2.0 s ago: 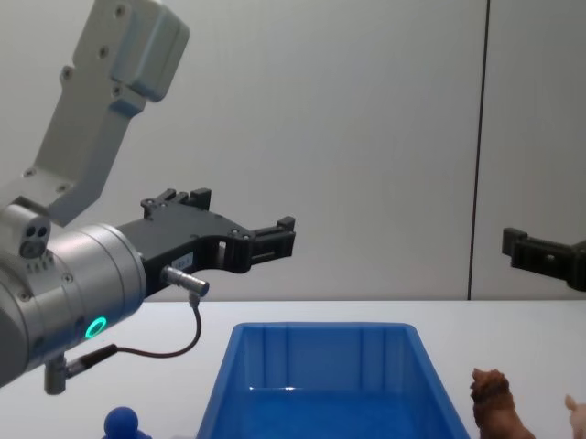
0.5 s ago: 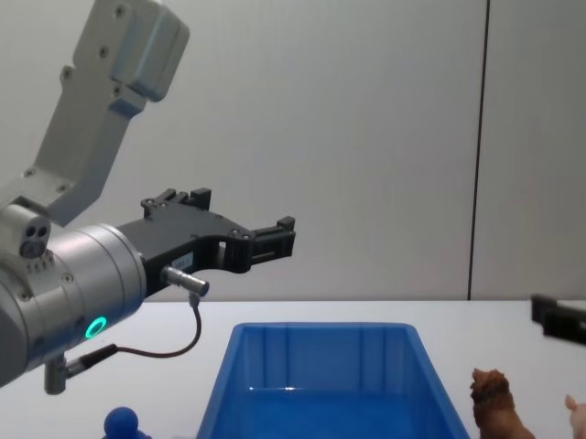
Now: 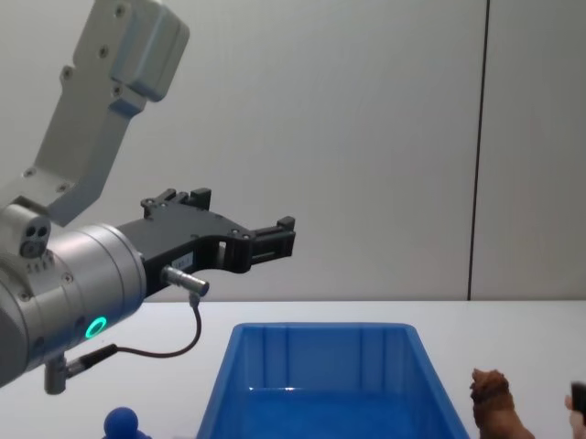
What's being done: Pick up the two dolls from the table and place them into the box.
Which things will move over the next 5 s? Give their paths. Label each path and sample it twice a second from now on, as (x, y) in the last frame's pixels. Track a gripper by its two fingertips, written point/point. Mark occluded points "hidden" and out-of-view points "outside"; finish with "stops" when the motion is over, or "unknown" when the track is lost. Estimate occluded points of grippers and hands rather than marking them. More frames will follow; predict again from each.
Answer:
pink toy pig: (580, 422) (580, 422) (580, 422) (564, 375) (548, 328) (513, 288) (420, 288) (392, 349) (364, 410) (353, 434) (353, 434)
right gripper: (577, 396)/(584, 380) outside outside outside outside (485, 308)/(519, 300) (403, 297)/(440, 289) (411, 307)/(468, 296) (419, 317)/(495, 302) (459, 345)/(545, 330) (472, 387)/(555, 374)

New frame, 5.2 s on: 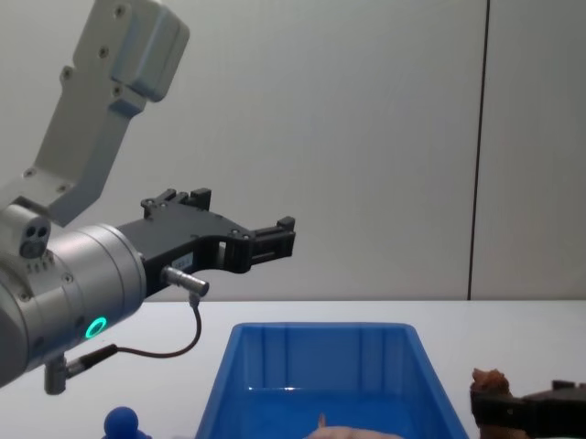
pink toy pig: (353, 434) (353, 434) (353, 434) (353, 434) (353, 434) (363, 437) (385, 437) stops
brown toy lion: (498, 412) (496, 410) (494, 408) (454, 352) (414, 295) (332, 399) (287, 417) stops
left gripper: (203, 198)/(287, 229) (203, 198)/(287, 229) (203, 198)/(287, 229) (203, 198)/(287, 229) (203, 198)/(287, 229) (203, 198)/(287, 229) (203, 198)/(287, 229) (183, 203)/(268, 235) (163, 208)/(248, 242) (139, 263)/(222, 296) (115, 331)/(196, 362)
right gripper: (477, 403)/(559, 391) (465, 397)/(520, 390) (459, 390)/(482, 387) (419, 326)/(442, 323) (380, 262)/(403, 259) (333, 294)/(388, 290) (343, 301)/(418, 292) (387, 305)/(465, 293) (432, 308)/(511, 294) (443, 309)/(522, 294) (445, 310)/(525, 294)

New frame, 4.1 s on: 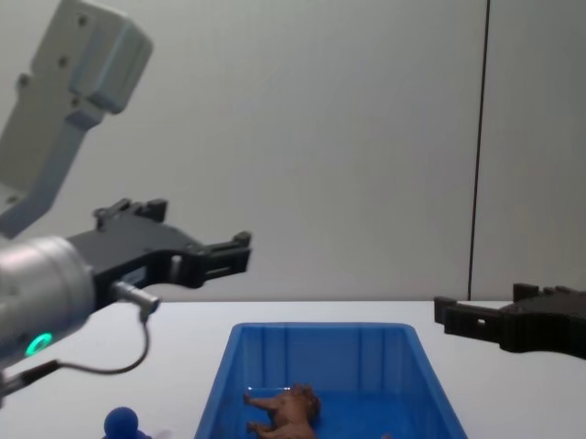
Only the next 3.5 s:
blue round-headed toy: (124, 429) (124, 429) (124, 429) (124, 429) (122, 427) (131, 393) (200, 312) (323, 357)
left gripper: (159, 209)/(244, 243) (134, 277)/(217, 309) (110, 344)/(191, 375) (91, 404)/(168, 431) (96, 422)/(159, 437) (113, 391)/(161, 407) (182, 309)/(226, 325) (274, 248)/(333, 276)

